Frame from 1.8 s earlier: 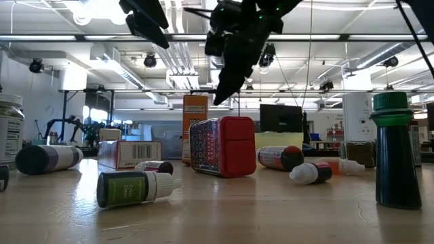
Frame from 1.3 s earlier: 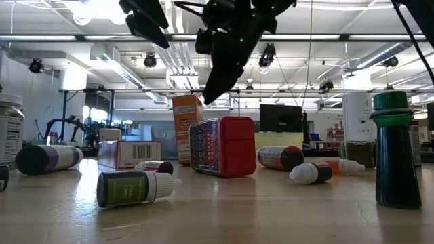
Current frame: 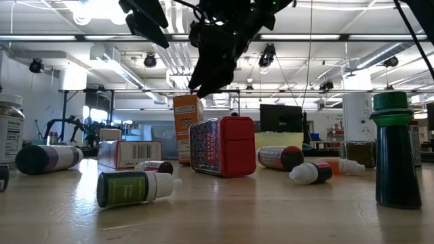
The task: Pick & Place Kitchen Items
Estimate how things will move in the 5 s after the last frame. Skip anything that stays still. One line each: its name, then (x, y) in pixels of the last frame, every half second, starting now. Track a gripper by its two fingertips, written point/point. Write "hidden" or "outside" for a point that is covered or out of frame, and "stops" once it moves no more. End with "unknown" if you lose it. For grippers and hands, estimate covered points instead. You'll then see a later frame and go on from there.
orange cereal box: (190, 130) (191, 130) (190, 130) (190, 130) (190, 130) (190, 130) (191, 129) (194, 122) (207, 91) (224, 65) (237, 42)
robot's left gripper: (167, 45)/(167, 26) (167, 45)/(167, 26) (167, 45)/(167, 26) (167, 45)/(167, 26) (167, 45)/(167, 26) (167, 45)/(167, 26) (167, 45)/(167, 26) (167, 45)/(167, 26) (167, 45)/(167, 26) (168, 44)/(168, 25) (177, 39)/(180, 20)
robot's right gripper: (190, 89)/(197, 99) (189, 92)/(197, 102) (184, 105)/(193, 113) (182, 112)/(191, 119) (180, 118)/(190, 125) (179, 116)/(186, 123) (180, 115)/(186, 122) (182, 110)/(187, 116) (204, 74)/(207, 86) (226, 49)/(225, 64) (238, 19)/(234, 37)

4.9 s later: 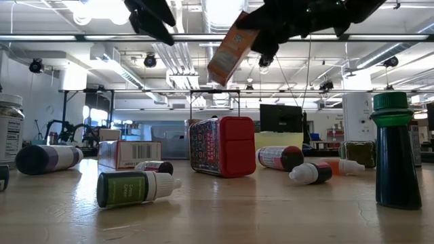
orange cereal box: (234, 49) (246, 17) (257, 0) hidden hidden hidden hidden hidden hidden hidden hidden
robot's left gripper: (173, 42)/(174, 24) (195, 50)/(200, 36) (204, 22)/(211, 35) outside/(227, 11) outside outside outside outside outside outside outside
robot's right gripper: (235, 26)/(232, 44) outside/(247, 10) outside outside outside outside outside outside outside outside outside

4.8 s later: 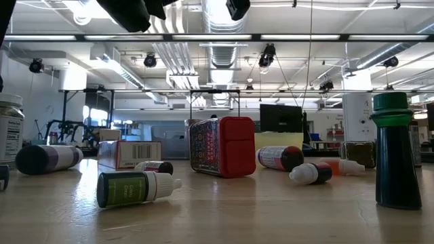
orange cereal box: hidden hidden hidden hidden hidden (245, 37) (229, 60) (224, 70) (227, 91) (223, 95) (223, 103)
robot's left gripper: outside outside outside outside outside (236, 35)/(239, 41) (218, 56)/(220, 57) (217, 65)/(219, 65) (220, 86)/(221, 86) (217, 88)/(218, 88) (214, 87)/(216, 88)
robot's right gripper: outside outside outside outside outside (304, 13)/(305, 27) (319, 48)/(327, 47) (329, 54)/(341, 47) (348, 72)/(355, 66) stops

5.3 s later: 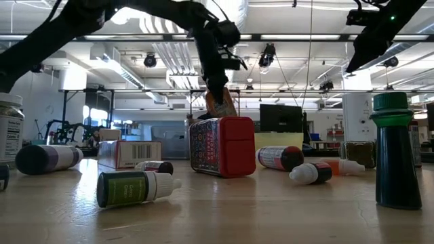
orange cereal box: (222, 109) (221, 123) (222, 132) (223, 134) (227, 135) (228, 135) hidden hidden hidden hidden hidden
robot's left gripper: (217, 99)/(218, 102) (218, 116)/(219, 118) (219, 125)/(219, 128) (221, 125)/(221, 127) (222, 123)/(223, 126) (222, 122)/(223, 125) (222, 122)/(223, 125) (221, 120)/(222, 126) (221, 107)/(223, 113) (220, 79)/(222, 85) (227, 49)/(230, 45)

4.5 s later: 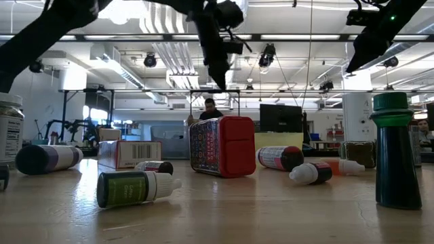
red smoked paprika tin: (222, 147) (222, 147) (222, 147) (222, 147) (222, 147) (222, 147) (222, 147) (222, 147) (222, 147) (219, 147) (234, 120)
robot's left gripper: (220, 81)/(222, 87) (227, 50)/(230, 46) (226, 48)/(229, 40) (225, 21)/outside (225, 21)/(207, 3) (236, 43)/(213, 40) (250, 71)/(223, 74) (247, 103)/(216, 110) (242, 126)/(209, 135) (238, 143)/(206, 152) (248, 126)/(229, 132)

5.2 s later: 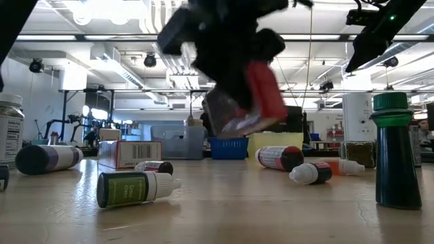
red smoked paprika tin: (245, 102) (270, 62) (258, 85) (245, 107) (237, 127) (235, 140) stops
robot's left gripper: (263, 95)/(249, 96) (279, 55)/(277, 50) (239, 72)/(246, 67) (234, 95)/(243, 91) (234, 120)/(244, 116) (232, 132)/(242, 129) (231, 137)/(242, 136) (229, 138)/(243, 136) (222, 103)/(241, 97) (224, 52)/(243, 34) (219, 71)/(242, 60)

